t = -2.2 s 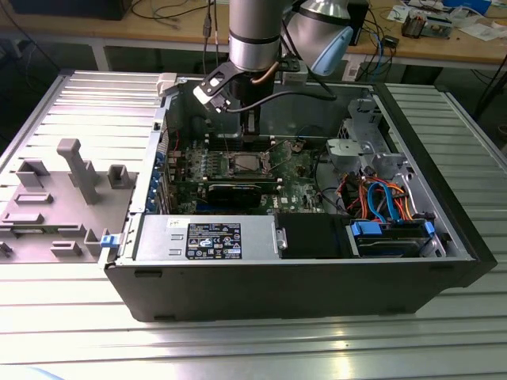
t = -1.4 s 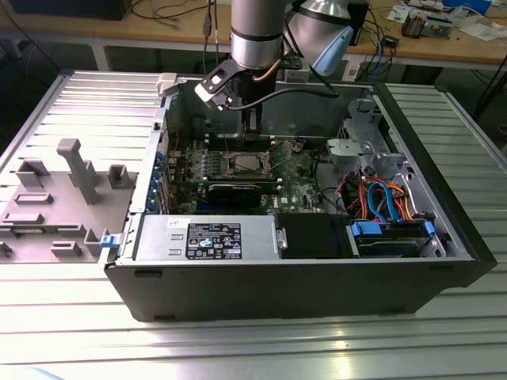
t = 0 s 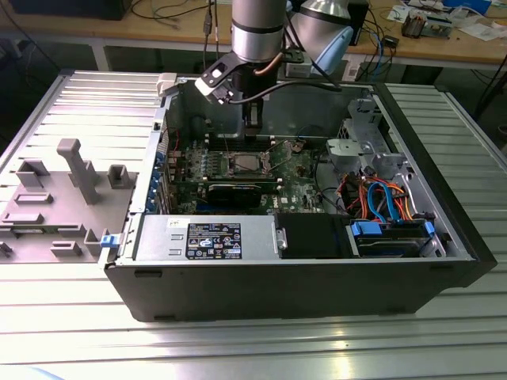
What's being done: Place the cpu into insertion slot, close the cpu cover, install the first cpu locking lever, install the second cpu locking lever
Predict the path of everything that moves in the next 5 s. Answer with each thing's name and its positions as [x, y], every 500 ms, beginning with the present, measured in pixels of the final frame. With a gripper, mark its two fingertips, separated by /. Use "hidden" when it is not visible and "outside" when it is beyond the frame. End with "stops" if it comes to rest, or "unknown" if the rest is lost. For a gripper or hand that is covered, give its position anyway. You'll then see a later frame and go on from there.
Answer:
gripper: [250, 142]/[250, 142] [250, 142]/[250, 142] [251, 142]/[251, 142] [252, 142]/[252, 142] [252, 142]/[252, 142] [252, 142]/[252, 142] [252, 140]/[252, 140] [260, 140]/[260, 140] [263, 140]/[263, 140] stops

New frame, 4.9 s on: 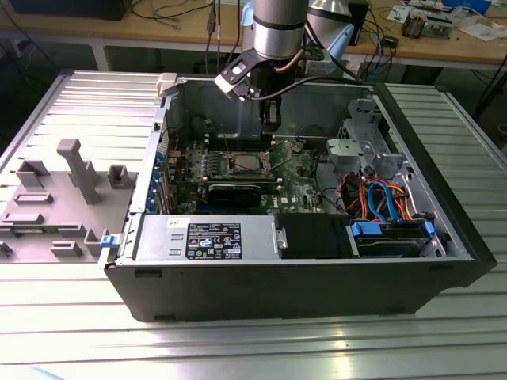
gripper: [265, 140]/[265, 140] [266, 140]/[265, 140] [266, 140]/[266, 140] [268, 140]/[268, 140] [269, 140]/[269, 140] [270, 140]/[270, 140] [271, 140]/[271, 140] [273, 140]/[273, 140] stops

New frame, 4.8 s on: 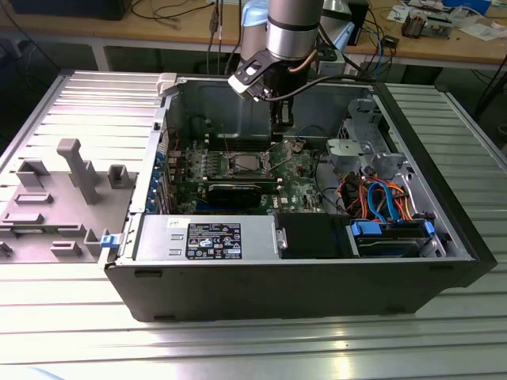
gripper: [276, 140]/[276, 140] [276, 140]/[276, 140] [278, 140]/[278, 140] [282, 141]/[282, 140] [288, 142]/[288, 142] [300, 144]/[300, 144] [303, 148]/[303, 148] [301, 151]/[301, 151] [298, 151]/[298, 151] stops

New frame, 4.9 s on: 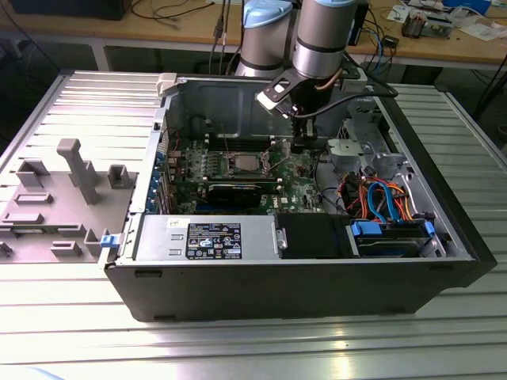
gripper: [297, 151]/[297, 151] [296, 151]/[296, 151] [295, 151]/[295, 151] [295, 151]/[295, 151] [295, 151]/[295, 151] [293, 151]/[293, 150] [293, 151]/[293, 150] [293, 151]/[293, 150] [292, 150]/[292, 150] [288, 150]/[288, 149] [286, 150]/[286, 149]

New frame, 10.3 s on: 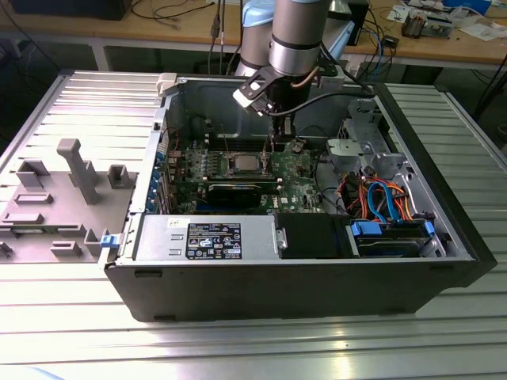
metal CPU socket cover: [268, 150] [266, 150] [265, 150] [264, 150] [262, 150] [253, 156] [246, 161] stops
gripper: [278, 149]/[278, 149] [277, 149]/[277, 149] [276, 149]/[276, 149] [274, 149]/[274, 149] [273, 149]/[273, 149] [273, 149]/[273, 149] [272, 151]/[272, 151] [269, 152]/[269, 152] [265, 152]/[265, 152] stops

